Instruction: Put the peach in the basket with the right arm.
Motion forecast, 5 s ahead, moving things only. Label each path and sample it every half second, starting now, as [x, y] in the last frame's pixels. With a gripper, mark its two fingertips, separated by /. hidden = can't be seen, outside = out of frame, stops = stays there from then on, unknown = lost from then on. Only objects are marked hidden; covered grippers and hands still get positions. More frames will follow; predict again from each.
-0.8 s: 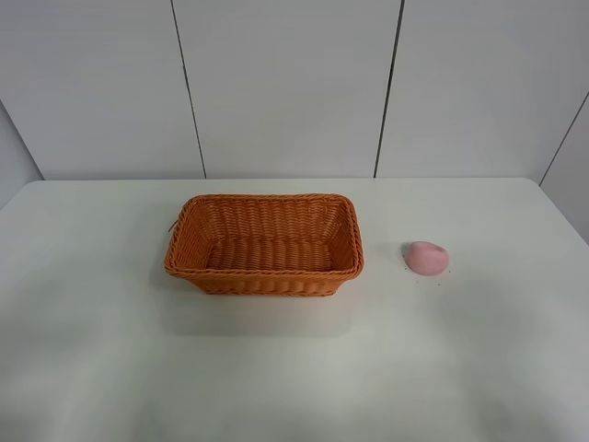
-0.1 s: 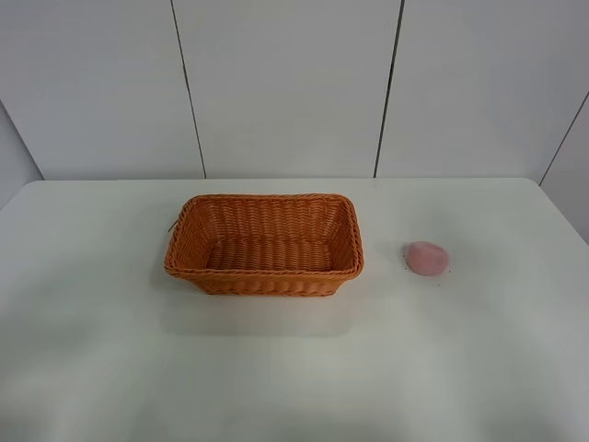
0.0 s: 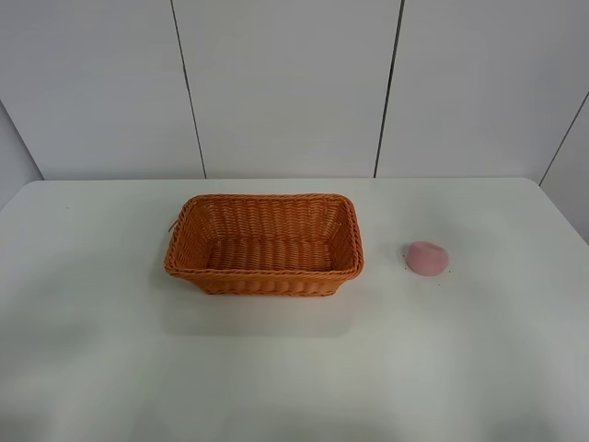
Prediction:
pink peach: [427, 258] [427, 258] [427, 258] [427, 258] [427, 258] [427, 258] [428, 257] [434, 238] [450, 175] [363, 175] [275, 214]
black robot gripper: outside [475, 219]/[540, 208] [410, 240]/[465, 227] [414, 250]/[468, 241] [407, 255]/[459, 248] [403, 261]/[452, 256] [411, 266]/[449, 260] [433, 245]/[448, 235] [447, 185]/[461, 174] [361, 182]/[372, 171] [274, 218]/[284, 207]

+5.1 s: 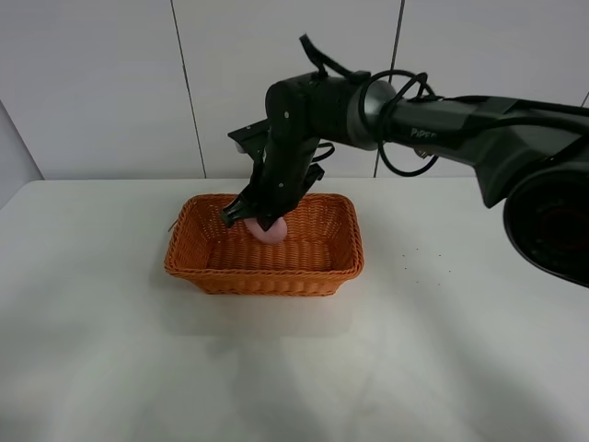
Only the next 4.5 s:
pink peach: [266, 227] [265, 241] [261, 252] [259, 257] stops
black robot gripper: [265, 230]/[274, 219] [245, 252]/[284, 232] [237, 205]/[286, 183] [279, 166]/[333, 150] [368, 146]/[422, 139] [429, 139]/[484, 138] [449, 169]/[511, 167] [478, 221]/[548, 216] outside outside

